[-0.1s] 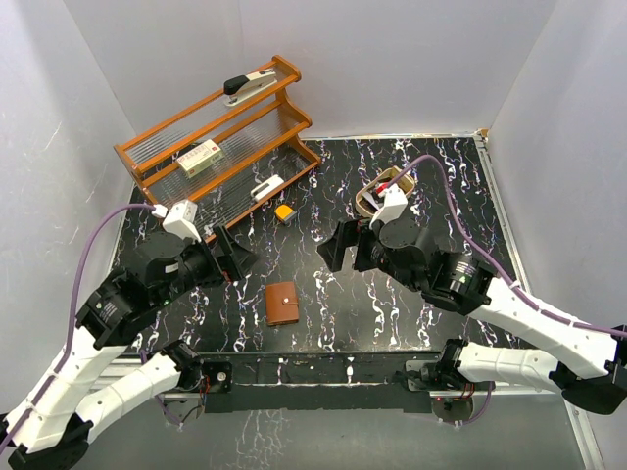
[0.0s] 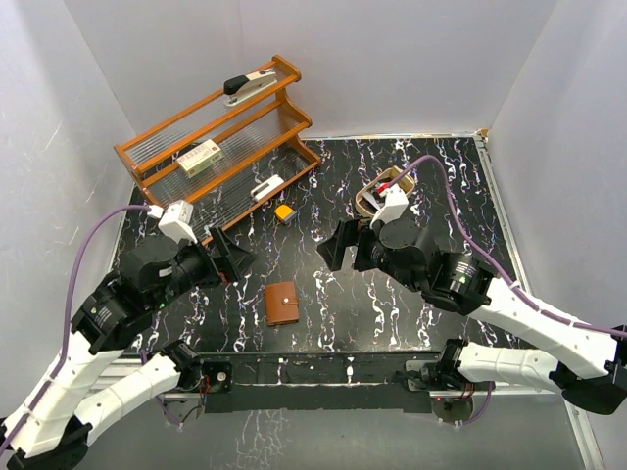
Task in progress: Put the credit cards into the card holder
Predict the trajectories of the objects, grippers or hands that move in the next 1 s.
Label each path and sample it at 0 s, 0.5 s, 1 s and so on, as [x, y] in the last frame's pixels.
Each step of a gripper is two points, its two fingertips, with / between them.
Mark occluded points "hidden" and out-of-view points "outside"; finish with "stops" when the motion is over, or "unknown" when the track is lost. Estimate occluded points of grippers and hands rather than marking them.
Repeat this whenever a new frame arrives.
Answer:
robot's left gripper: [225, 260]/[257, 254] [230, 245]/[264, 245] [227, 242]/[261, 242]

